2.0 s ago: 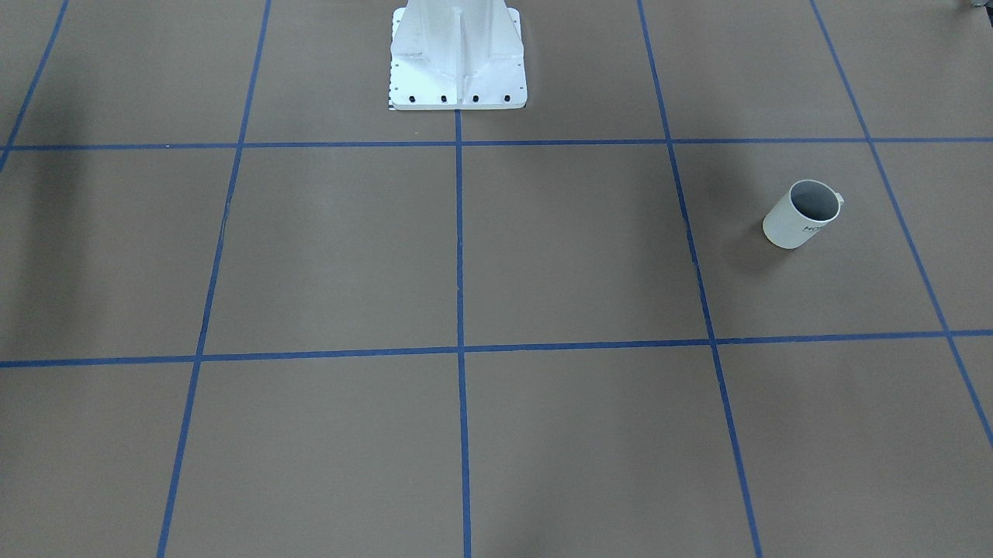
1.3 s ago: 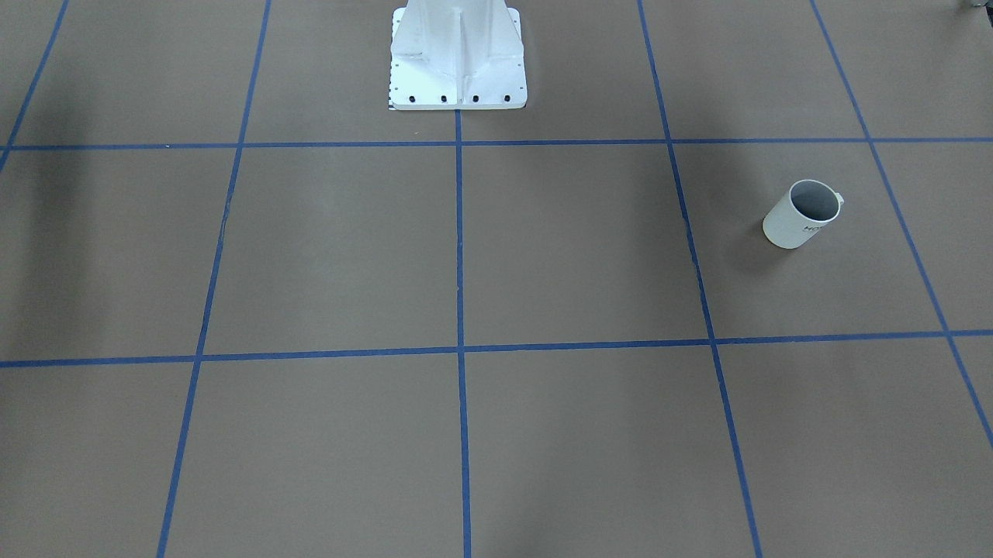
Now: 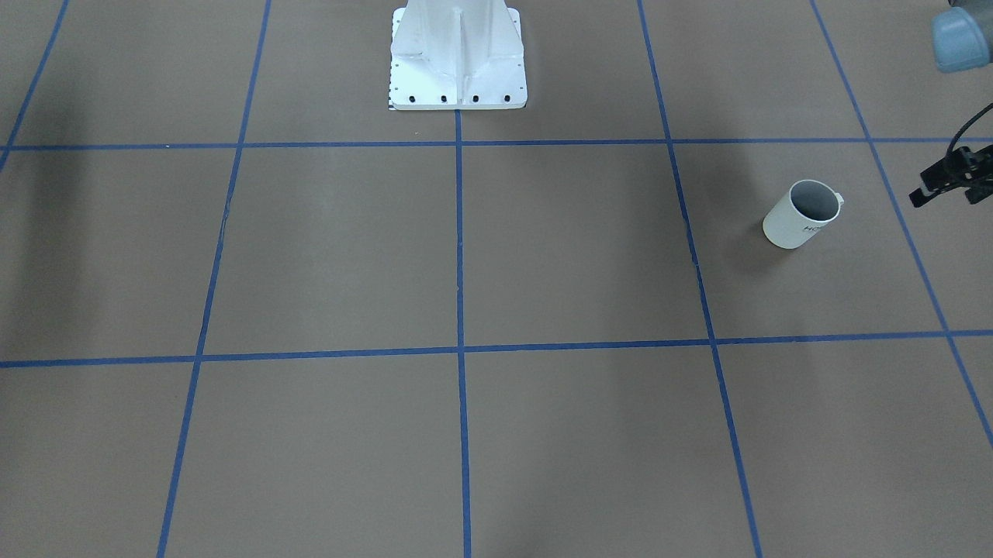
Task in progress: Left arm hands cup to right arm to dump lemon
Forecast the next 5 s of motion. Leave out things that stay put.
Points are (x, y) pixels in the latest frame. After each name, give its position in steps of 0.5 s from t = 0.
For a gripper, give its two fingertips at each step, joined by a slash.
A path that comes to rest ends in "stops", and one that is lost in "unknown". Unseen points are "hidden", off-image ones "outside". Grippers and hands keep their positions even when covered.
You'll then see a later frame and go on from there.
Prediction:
white mug: (802, 214) (802, 214) (802, 214) (801, 213) (789, 208) (778, 202) (755, 200) (675, 218) (596, 235) (532, 258) (482, 281)
green lemon slice: hidden hidden hidden hidden hidden hidden hidden hidden (552, 248) (525, 262) (477, 286)
robot's left gripper: (968, 200)/(915, 202) (883, 193)/(844, 208) (860, 183)/(829, 208) (848, 178)/(819, 205) (829, 174)/(803, 198) (811, 185)/(805, 190) (778, 176)/(777, 177) (688, 190)/(686, 191) (613, 204)/(611, 205) (554, 234)/(552, 235) (507, 255)/(505, 256)
robot's right gripper: outside outside outside outside outside outside outside outside (79, 240)/(9, 276) (165, 235)/(97, 279) (259, 208)/(197, 261)

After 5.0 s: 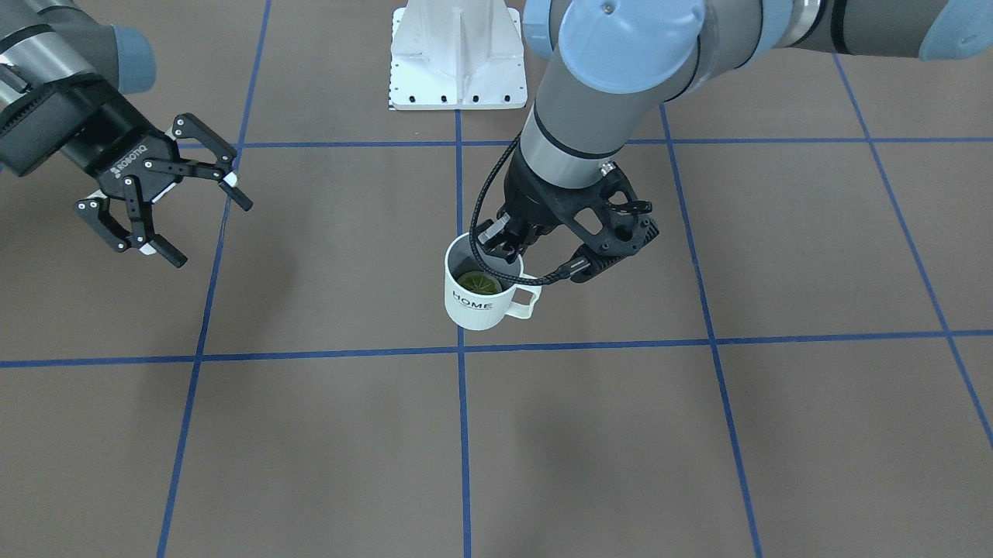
white mug: (484, 282) (461, 268) (438, 254) (416, 240) (404, 222) (392, 203) (381, 187) (377, 186) (372, 184) (342, 186) (236, 196)
green lemon slice: (479, 287) (455, 273) (432, 259) (409, 245) (398, 226) (387, 208) (378, 192) (375, 192) (373, 191) (371, 191) hidden
robot's left gripper: (510, 255)/(508, 256) (475, 240)/(473, 242) (451, 225)/(449, 227) (435, 208)/(433, 210) (424, 194)/(422, 196) (411, 165)/(410, 167) (398, 152)/(397, 154) (394, 144)/(389, 149) (418, 105)/(376, 147) (446, 103)/(393, 156) (464, 123)/(412, 176)
robot's right gripper: (250, 211)/(188, 262) (366, 194)/(306, 241) (433, 160)/(372, 200) (433, 160)/(368, 195) (426, 168)/(358, 200) (418, 176)/(347, 206) (416, 178)/(345, 207) (416, 183)/(351, 210) (419, 180)/(355, 208) (400, 187)/(335, 217) (330, 208)/(275, 238)

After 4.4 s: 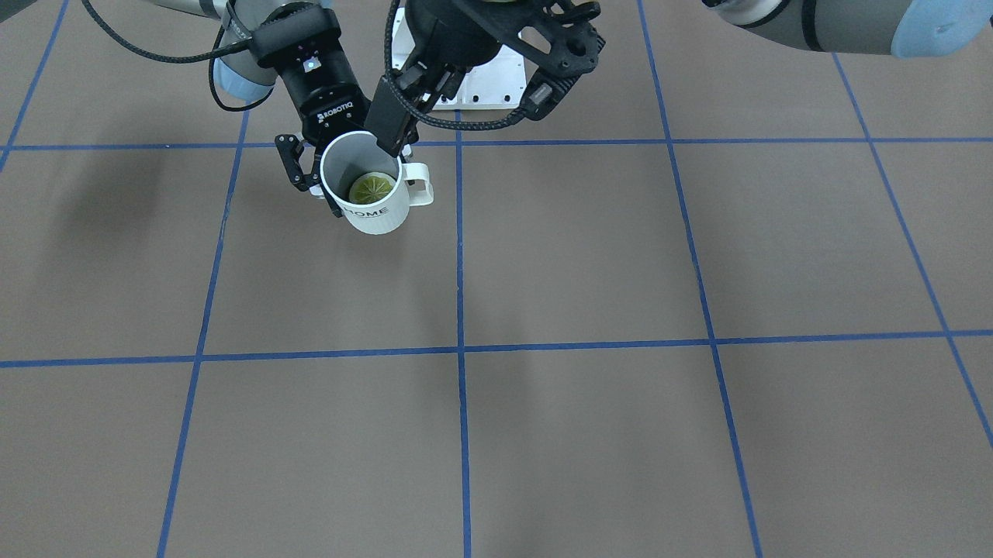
white mug: (369, 183) (263, 194) (157, 204) (60, 214) hidden hidden hidden hidden hidden hidden hidden
robot's left gripper: (440, 99)/(387, 151) (461, 119)/(409, 172) (468, 129)/(416, 182) (469, 134)/(419, 187) (461, 134)/(409, 184) (450, 132)/(398, 181) (446, 136)/(395, 183) (444, 136)/(393, 182) (438, 133)/(386, 179) (434, 131)/(382, 177) (427, 125)/(373, 170)
robot's right gripper: (409, 184)/(344, 214) (358, 202)/(299, 232) (208, 210)/(169, 245) (47, 212)/(33, 247) outside outside outside outside outside outside outside

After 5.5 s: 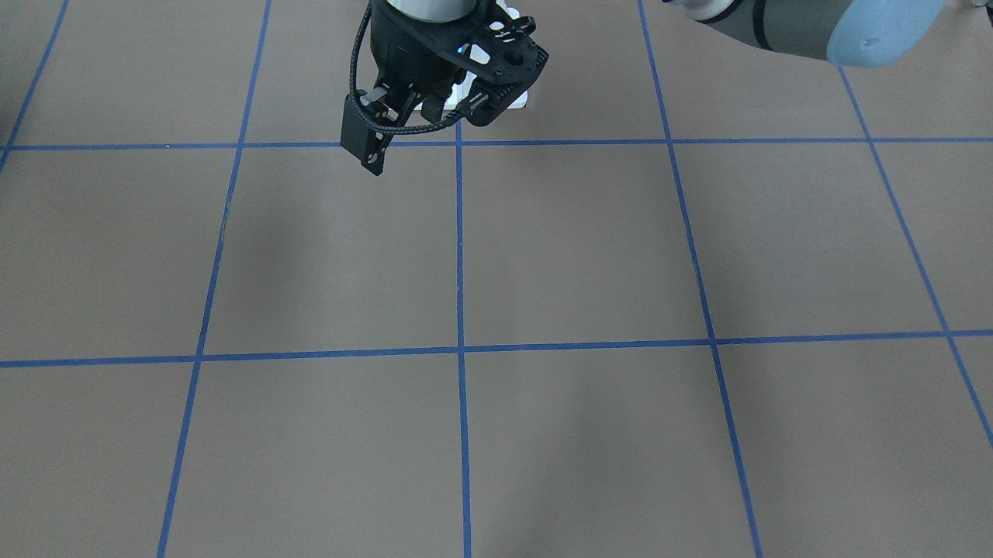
robot's left gripper: (427, 124)/(372, 170) (416, 106)/(359, 152) (412, 93)/(353, 139) (410, 84)/(348, 130) (403, 73)/(338, 119) (399, 63)/(331, 110) (404, 64)/(337, 112) (405, 65)/(338, 113) (405, 67)/(339, 115) stops

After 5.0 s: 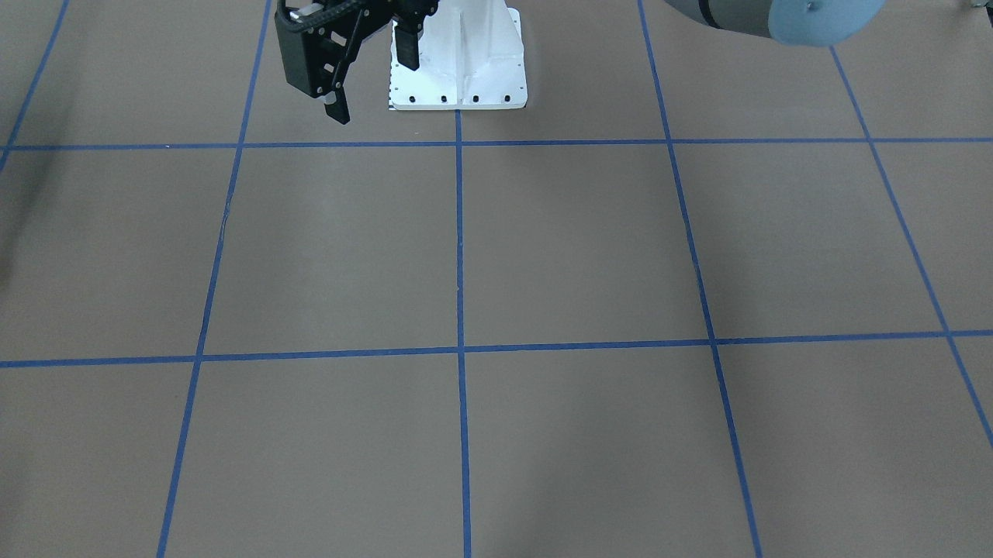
white mug: hidden hidden hidden (185, 383) (284, 321) (383, 258) (440, 222) (446, 217) (451, 212) stops
robot's left gripper: (406, 72)/(341, 120) (413, 79)/(349, 127) (449, 109)/(380, 153) (536, 171)/(465, 214) (615, 220)/(541, 258) (589, 216)/(517, 253) (536, 184)/(468, 218) (507, 161)/(446, 191) (493, 160)/(445, 183) (487, 161)/(447, 180) (483, 164)/(451, 179)
robot's right gripper: outside outside (9, 406)/(19, 414) (241, 399)/(193, 412) (384, 315)/(317, 329) (446, 256)/(382, 268) (476, 231)/(412, 244) (484, 222)/(418, 235) (486, 218)/(419, 231) (485, 216)/(418, 228) (484, 211)/(416, 224)

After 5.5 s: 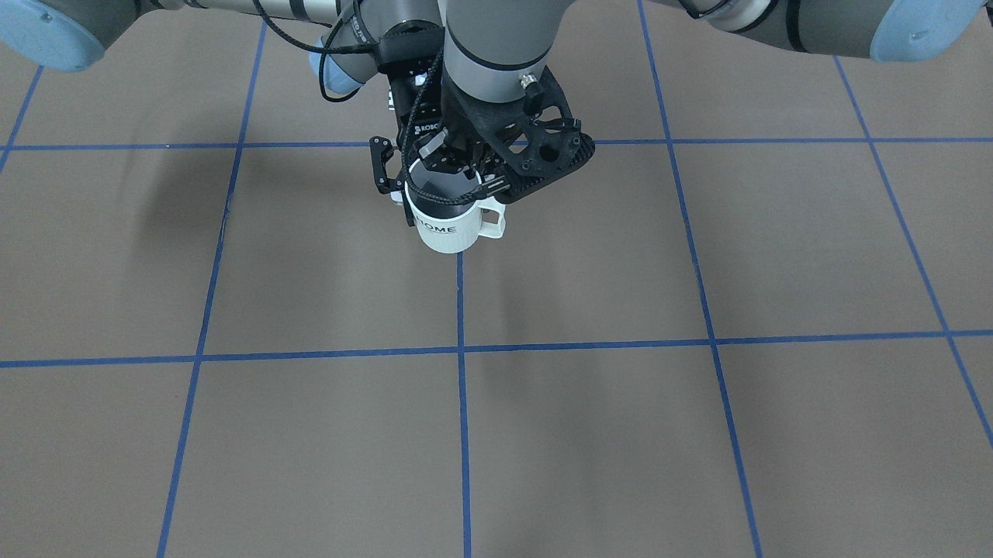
white mug: (448, 205) (446, 201) (444, 198) (445, 198) (464, 205) (546, 231) (627, 257) (712, 273) (766, 270) (807, 261) (844, 253)
robot's left gripper: (472, 170)/(465, 174) (470, 170)/(468, 172) (470, 168)/(467, 169) (468, 165)/(465, 167) (474, 171)/(471, 172) (512, 193)/(509, 195) (628, 232)/(625, 234) (746, 252)/(743, 253) (817, 266)/(814, 266) (862, 255)/(860, 255) (880, 239)/(878, 239)
robot's right gripper: (484, 210)/(416, 223) (482, 210)/(415, 223) (485, 201)/(410, 216) (484, 184)/(410, 200) (471, 165)/(398, 183) (461, 147)/(389, 166) (440, 160)/(370, 180) (413, 205)/(341, 222) (376, 271)/(300, 287) (310, 315)/(231, 338) (216, 325)/(135, 357)

